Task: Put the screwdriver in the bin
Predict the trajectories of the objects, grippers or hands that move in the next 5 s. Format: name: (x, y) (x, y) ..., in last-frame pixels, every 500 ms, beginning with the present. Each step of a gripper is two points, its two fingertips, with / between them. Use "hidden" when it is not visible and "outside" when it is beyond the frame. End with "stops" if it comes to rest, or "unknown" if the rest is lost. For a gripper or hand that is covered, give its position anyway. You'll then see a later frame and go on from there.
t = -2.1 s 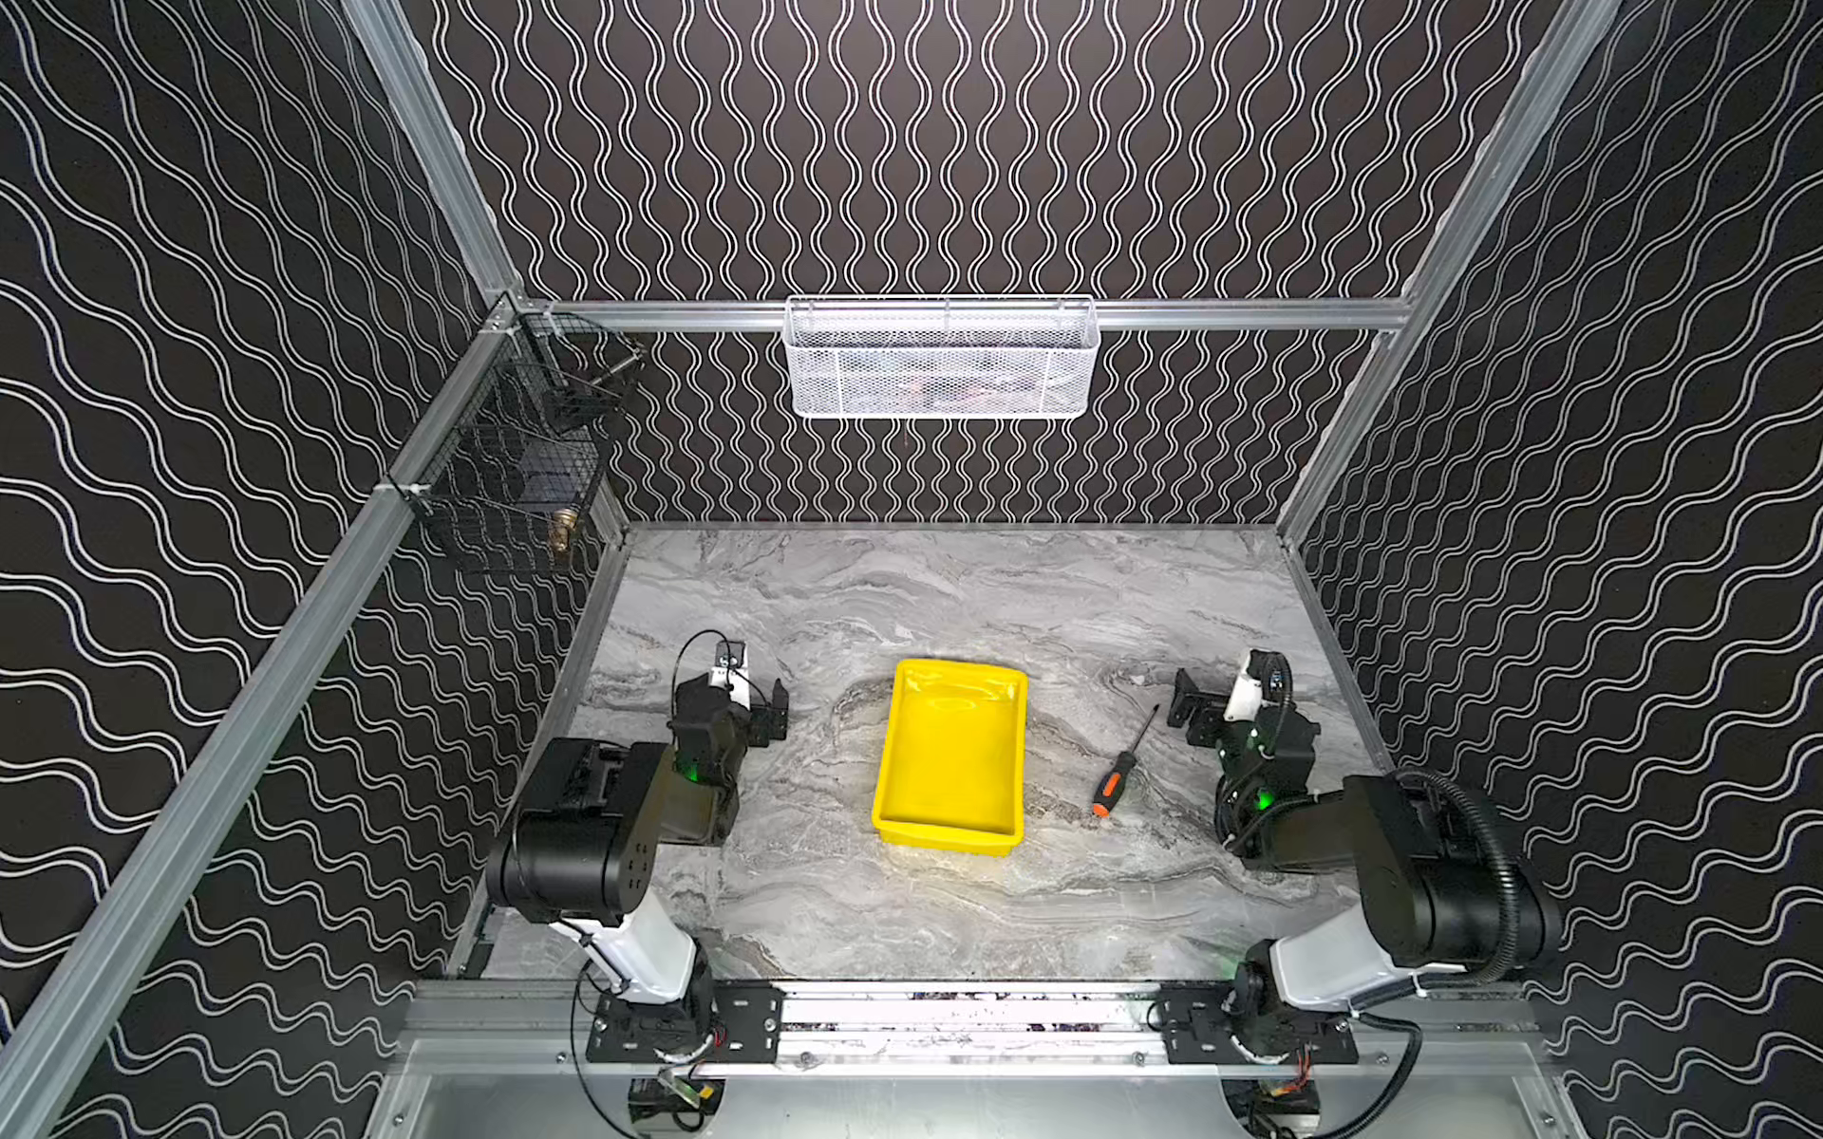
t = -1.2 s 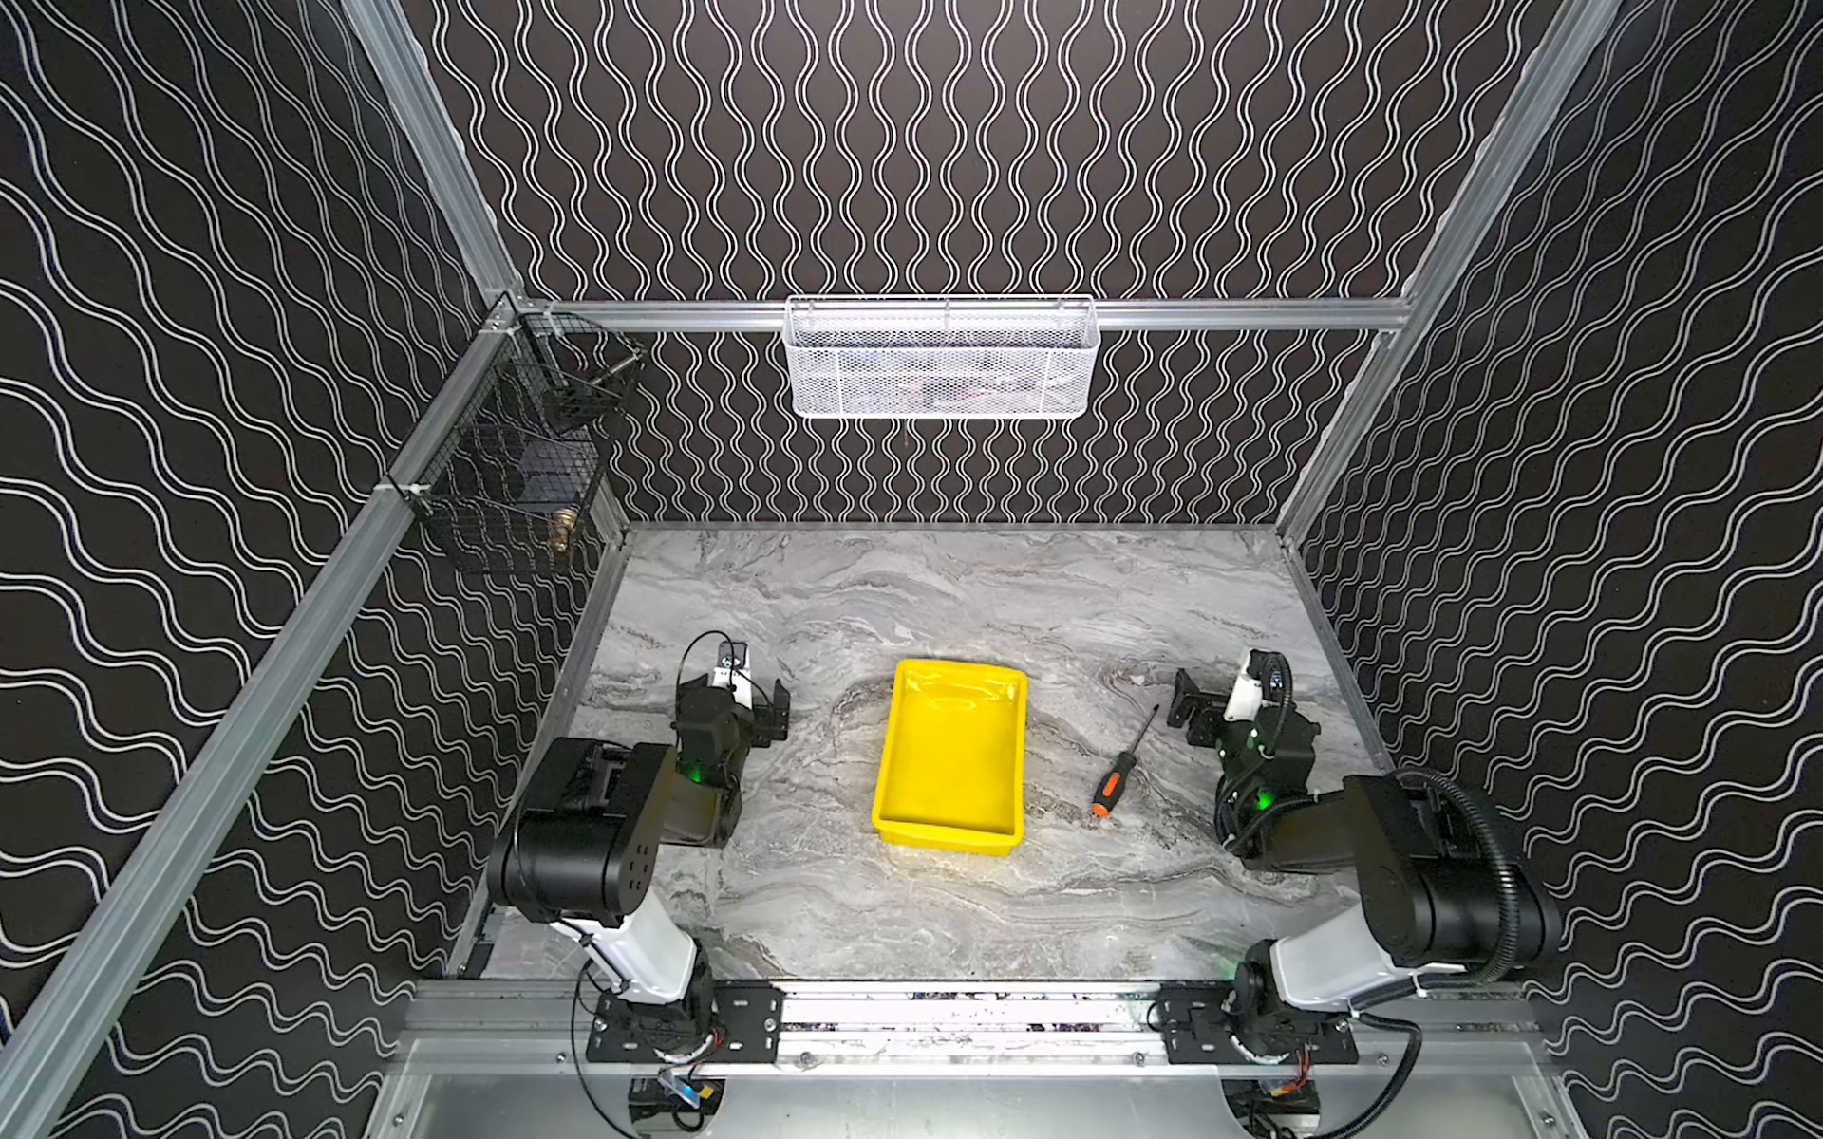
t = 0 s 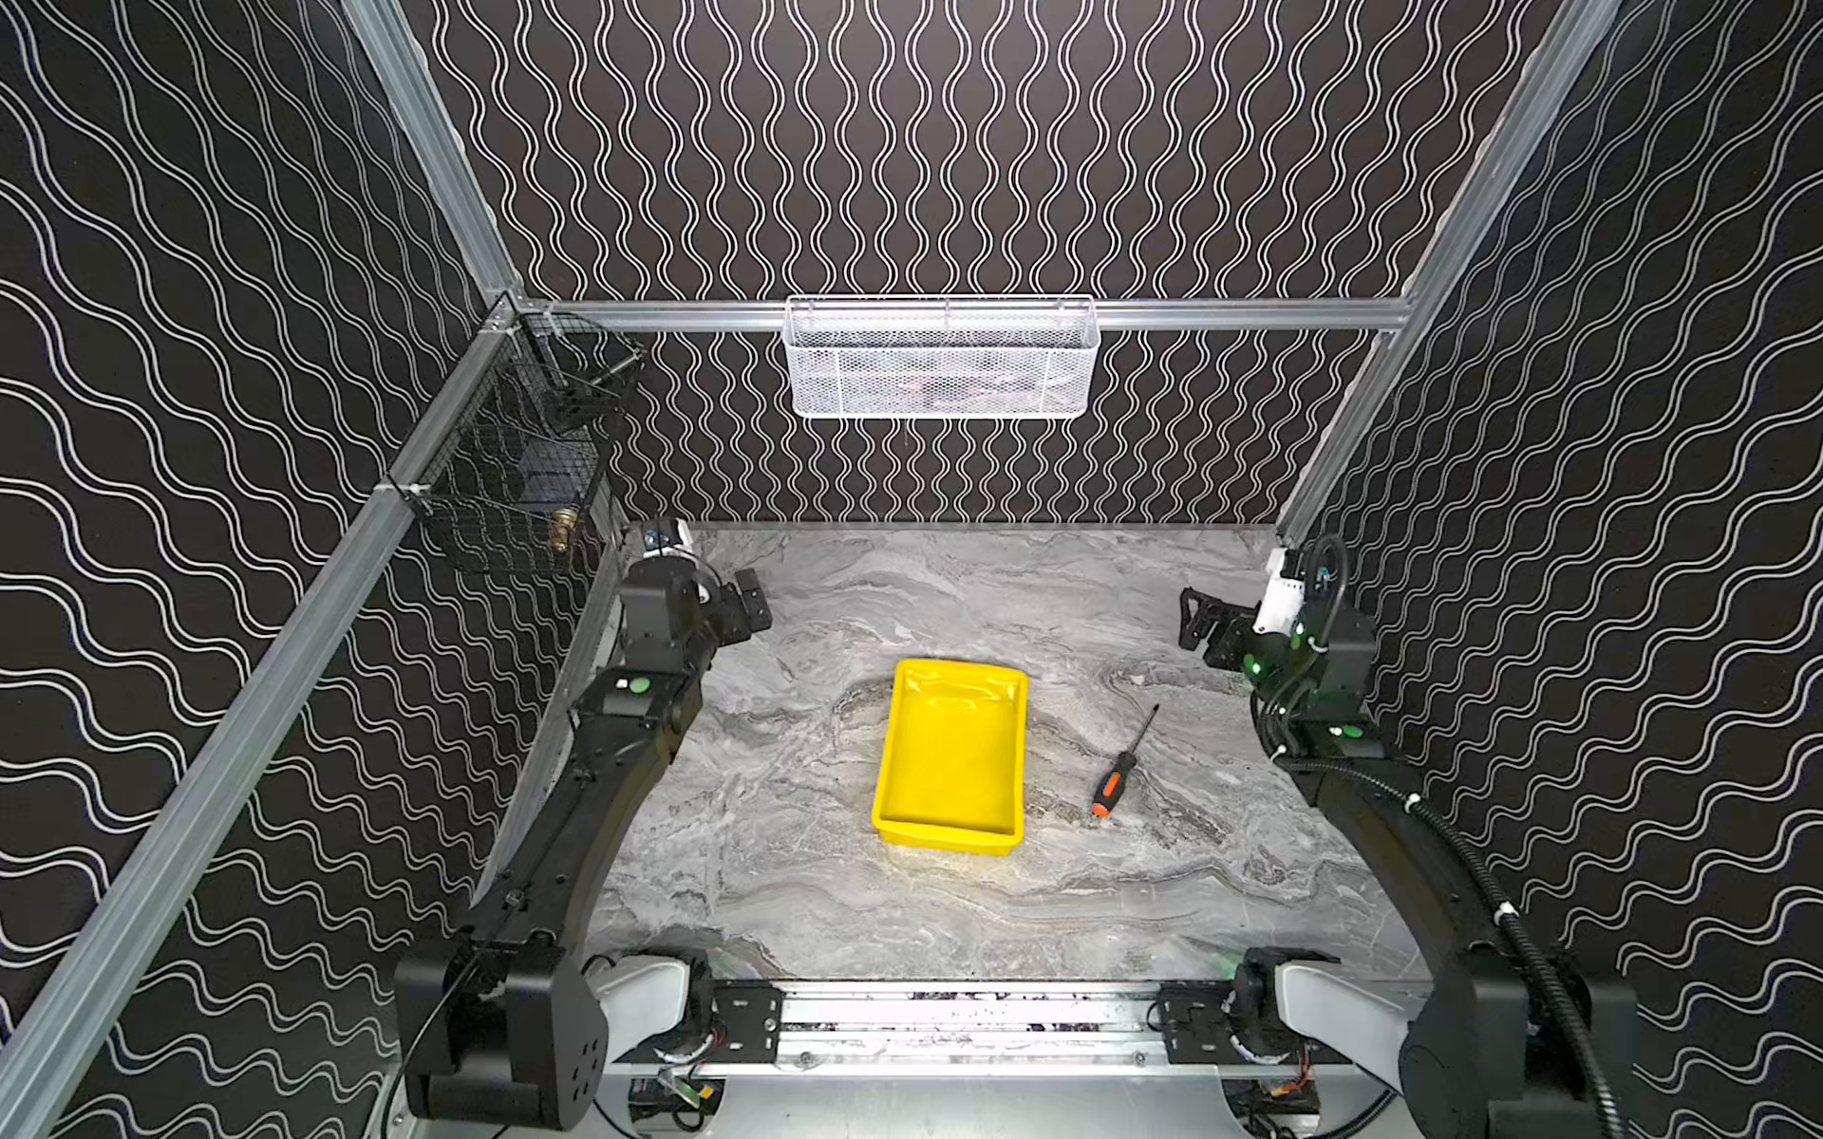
screwdriver with black and orange handle: (1125, 766) (1125, 766) (1125, 766) (1125, 766) (1125, 766) (1124, 768) (1128, 770) (1132, 752) (1134, 715) (1091, 699) (1043, 714)
robot's left gripper: (679, 595)/(754, 577) (744, 647)/(811, 630) (777, 704)/(845, 693) (808, 725)/(875, 717) (820, 742)/(888, 740) (819, 752)/(888, 750) (811, 760)/(882, 757) (814, 741)/(884, 741) (822, 727)/(893, 729) (840, 698)/(908, 708) (849, 685)/(916, 697)
robot's right gripper: (1186, 593)/(1255, 607) (1140, 644)/(1206, 666) (1123, 695)/(1187, 721) (1110, 725)/(1172, 748) (1105, 750)/(1159, 768) (1110, 766)/(1145, 777) (1120, 765)/(1134, 769) (1124, 746)/(1137, 749) (1130, 706)/(1143, 708) (1082, 693)/(1095, 693) (1031, 720)/(1044, 717)

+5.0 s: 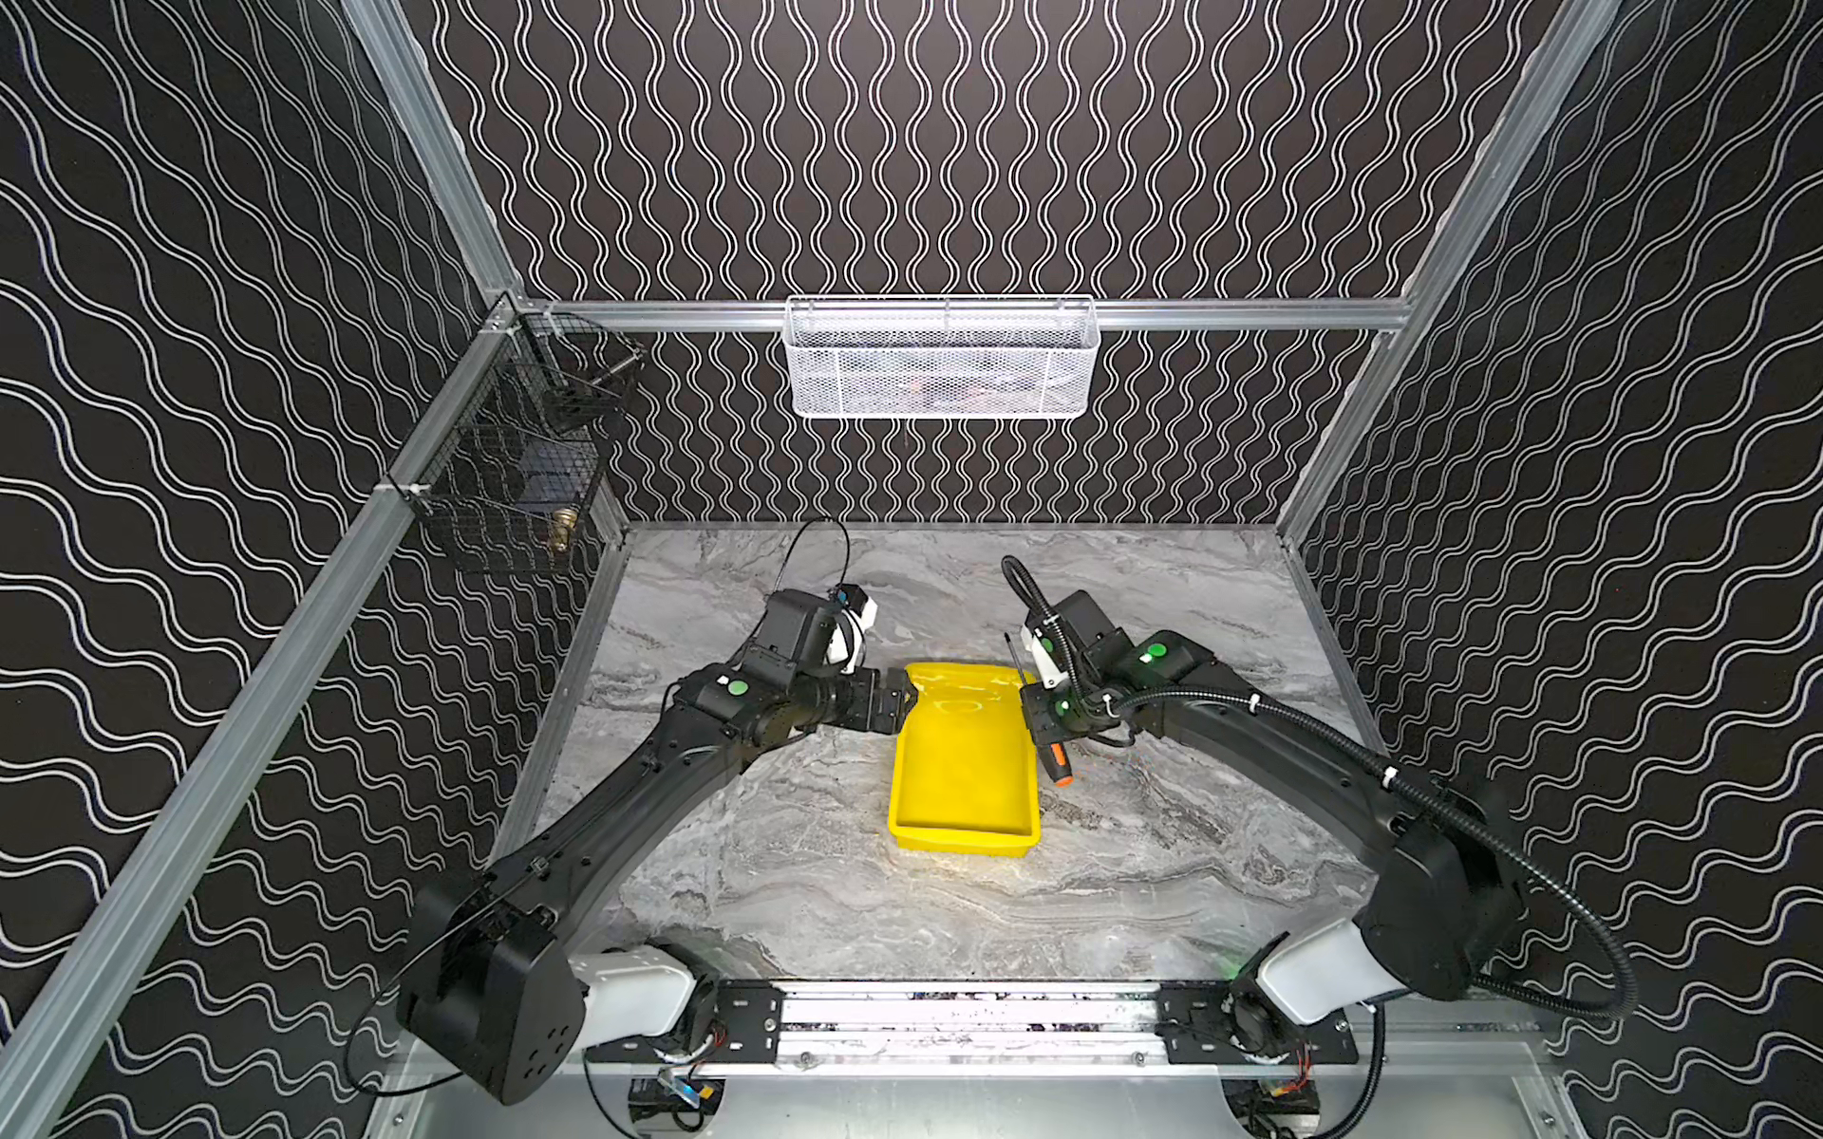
screwdriver with black and orange handle: (1040, 715) (1025, 732) (993, 733) (980, 747) (977, 758) stops
robot's left gripper: (850, 685)/(916, 697) (846, 681)/(913, 693) (844, 681)/(911, 691) (839, 680)/(908, 690) (836, 682)/(905, 692) (836, 683)/(905, 693) (833, 683)/(902, 693) (832, 683)/(901, 693) (827, 682)/(897, 691) (797, 664)/(872, 674) (766, 650)/(843, 654)
robot's right gripper: (1030, 721)/(1043, 718) (1016, 734)/(1028, 731) (983, 739)/(996, 735) (971, 753)/(983, 750) (971, 763)/(983, 759) (970, 771)/(982, 767) (964, 771)/(988, 764) (955, 750)/(988, 740) (956, 725)/(993, 715) (1073, 644)/(1124, 645) (1159, 641)/(1228, 661)

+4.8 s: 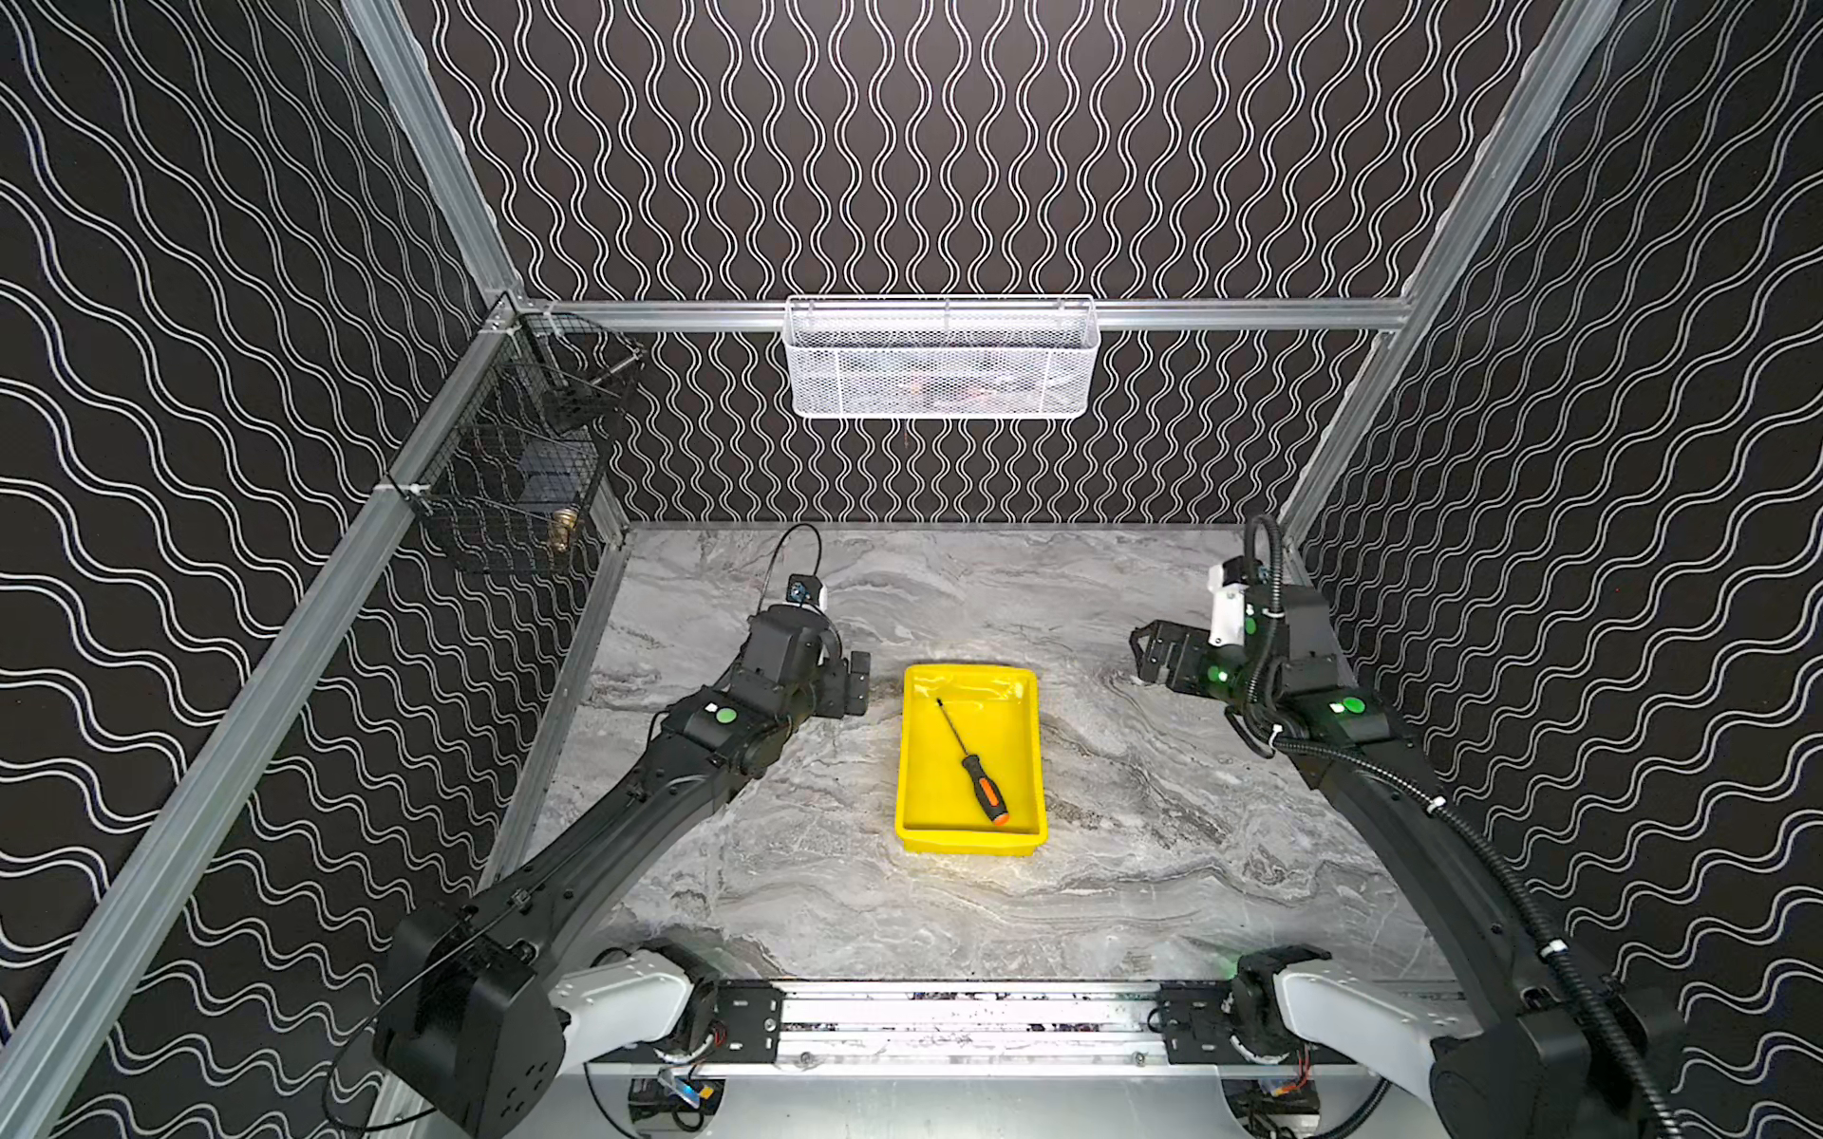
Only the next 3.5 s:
robot's left gripper: (786, 655)/(862, 663) (738, 665)/(814, 669) (686, 681)/(761, 677) (689, 691)/(761, 691) (698, 680)/(767, 682) stops
robot's right gripper: (1134, 637)/(1203, 651) (1183, 652)/(1255, 677) (1177, 661)/(1251, 676) (1193, 657)/(1269, 672) (1182, 671)/(1255, 684) stops

